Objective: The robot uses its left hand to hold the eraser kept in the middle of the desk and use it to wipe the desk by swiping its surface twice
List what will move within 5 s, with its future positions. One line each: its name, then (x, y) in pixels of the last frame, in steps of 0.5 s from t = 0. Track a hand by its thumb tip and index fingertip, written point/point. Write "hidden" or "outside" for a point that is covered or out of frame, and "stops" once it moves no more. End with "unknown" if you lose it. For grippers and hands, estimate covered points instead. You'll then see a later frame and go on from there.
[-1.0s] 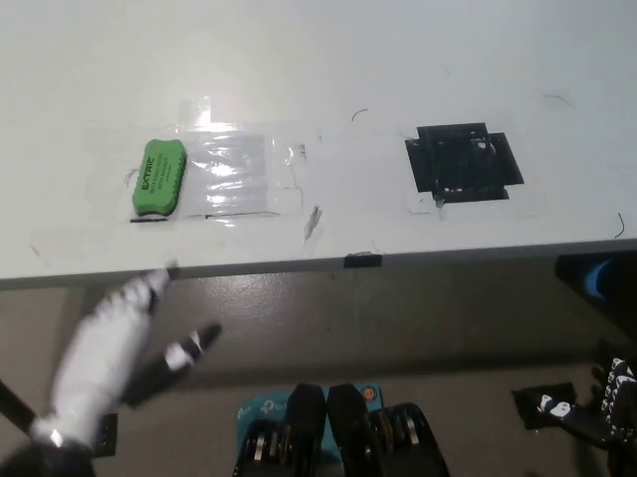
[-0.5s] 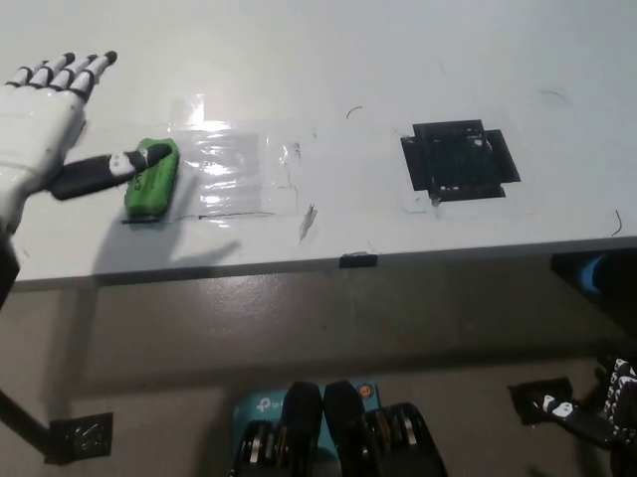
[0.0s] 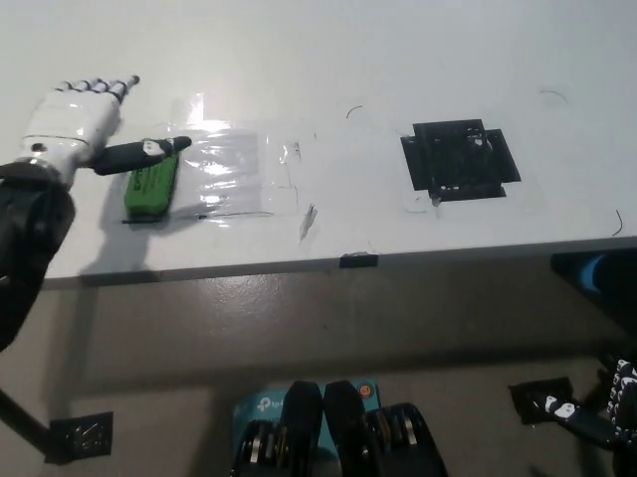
green eraser: (154, 177) (154, 177) (144, 178) (127, 181) (154, 185) (242, 182) (363, 182) (399, 186) (376, 184) (296, 176) (216, 175)
left robot hand: (188, 141)/(136, 79) (230, 178)/(180, 131) (241, 207)/(194, 162) (226, 209)/(177, 165) (250, 195)/(199, 165) (333, 202)/(281, 173) (462, 247)/(419, 186) (498, 273)/(455, 203) (480, 251)/(431, 190) (394, 195)/(344, 158) (305, 178)/(257, 148)
right robot hand: (543, 401)/(604, 353) (542, 403)/(604, 353) (543, 403)/(605, 354) (548, 400)/(611, 352) (550, 389)/(624, 342) (543, 380)/(617, 340) (535, 376)/(610, 338) (534, 373)/(608, 337) (535, 371)/(610, 338) (541, 371)/(619, 341) (545, 372)/(623, 343)

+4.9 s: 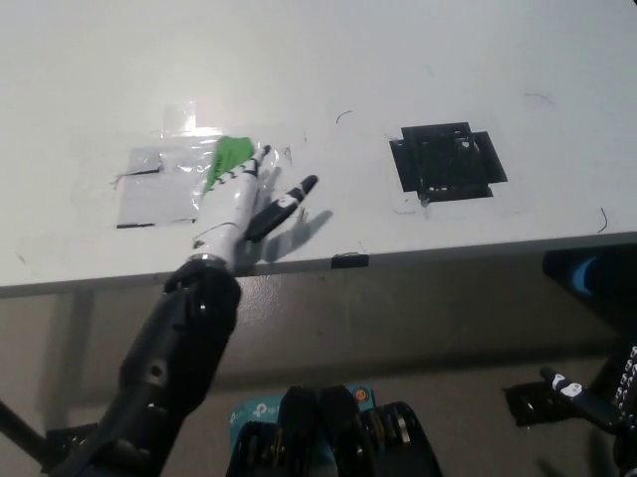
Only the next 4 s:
green eraser: (226, 175) (174, 176) (148, 181) (142, 202) (134, 211) hidden (139, 213) stops
left robot hand: (316, 178)/(268, 148) (262, 179)/(214, 149) (234, 183)/(187, 153) (222, 209)/(176, 172) (219, 109)/(164, 39) (229, 185)/(177, 85) (240, 375)/(208, 314) (210, 387)/(193, 360) (169, 360)/(161, 349)
right robot hand: (543, 372)/(622, 342) (549, 374)/(628, 346) (557, 382)/(635, 359) (566, 392)/(635, 376) (571, 402)/(635, 389) (574, 405)/(635, 396) (573, 398)/(635, 395) (574, 403)/(635, 399) (573, 407)/(634, 404)

